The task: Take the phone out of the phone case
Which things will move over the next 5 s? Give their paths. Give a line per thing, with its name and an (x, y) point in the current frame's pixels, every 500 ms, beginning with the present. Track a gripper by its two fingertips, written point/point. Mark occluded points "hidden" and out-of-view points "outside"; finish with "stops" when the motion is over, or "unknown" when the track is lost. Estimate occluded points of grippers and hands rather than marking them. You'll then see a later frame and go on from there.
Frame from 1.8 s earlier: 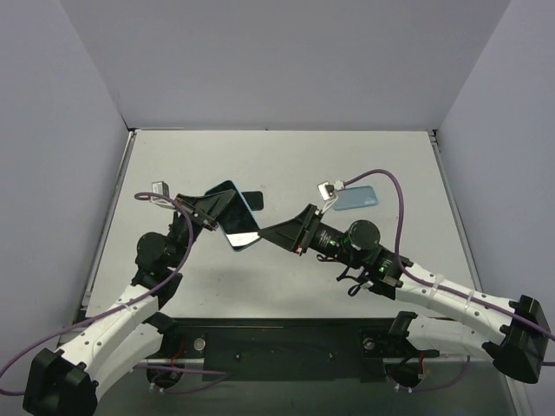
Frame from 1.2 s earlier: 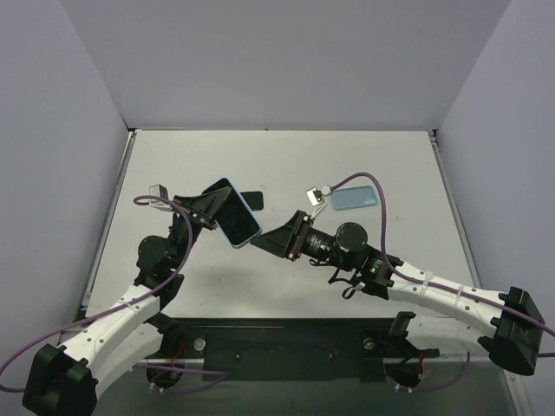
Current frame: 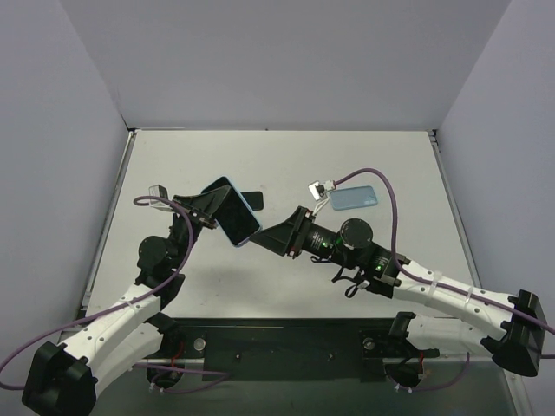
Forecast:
black phone: (232, 211) (234, 209) (238, 211) (235, 212) (246, 204) (253, 199) (254, 196) (256, 193) (267, 198) (288, 218) (276, 232)
light blue phone case: (232, 211) (234, 209) (238, 211) (235, 212) (246, 204) (253, 200) (254, 197) (256, 194) (246, 192) (187, 194) (132, 191)
robot's left gripper: (231, 187)/(229, 185) (232, 185)/(230, 183) (236, 188)/(234, 186) (231, 190)/(229, 188) (237, 207)/(231, 207) (260, 214)/(260, 215) (265, 219)/(267, 223) (264, 216)/(266, 218) (267, 211)/(268, 211) (190, 215)/(194, 213) (151, 212)/(155, 210)
robot's right gripper: (251, 235)/(256, 234) (249, 232)/(253, 232) (247, 222)/(251, 222) (248, 219)/(250, 219) (264, 208)/(264, 210) (269, 203)/(268, 204) (271, 199)/(270, 201) (271, 200)/(270, 201) (276, 199)/(275, 201) (307, 224)/(309, 225) (278, 230)/(280, 231)

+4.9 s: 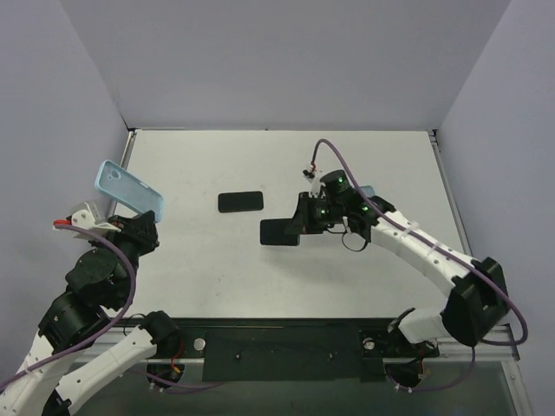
black phone: (280, 232) (246, 227) (237, 223) (242, 223) stops
light blue phone case: (129, 191) (149, 194) (160, 194) (168, 194) (169, 194) (184, 196) (224, 207) (285, 234) (290, 237) (341, 224) (358, 215)
robot's left gripper: (148, 212)/(152, 210) (162, 214)/(166, 213) (173, 216)/(177, 215) (180, 215)/(184, 215) (182, 215)/(186, 215) (185, 217)/(189, 216) (235, 227)/(239, 228) (276, 252)/(277, 255) (276, 253)/(277, 258) (203, 220)/(225, 220) (198, 220)/(221, 218)
robot's right gripper: (287, 232)/(289, 232) (244, 220)/(245, 221) (247, 219)/(248, 220) (251, 219)/(252, 220) (250, 223)/(254, 225) (250, 218)/(271, 223) (289, 234)/(302, 233) (290, 243)/(298, 238) (294, 252)/(295, 251) (340, 228)/(341, 230) (353, 219)/(353, 222)

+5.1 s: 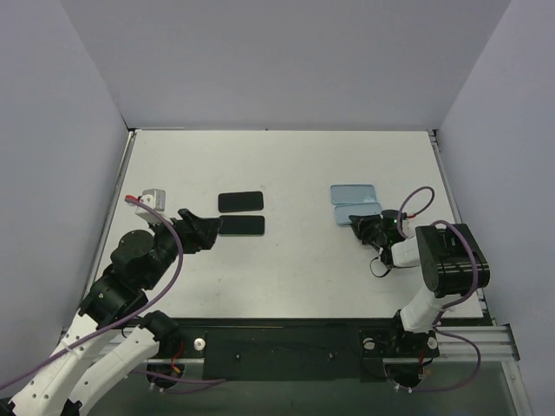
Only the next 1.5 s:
robot's left gripper: (198, 220)/(221, 218) (201, 219)/(223, 218) (196, 216)/(220, 216) (150, 204)/(176, 205)
robot's right gripper: (351, 217)/(351, 221) (348, 206)/(348, 229) (317, 236)/(348, 239) (401, 226)/(436, 234)

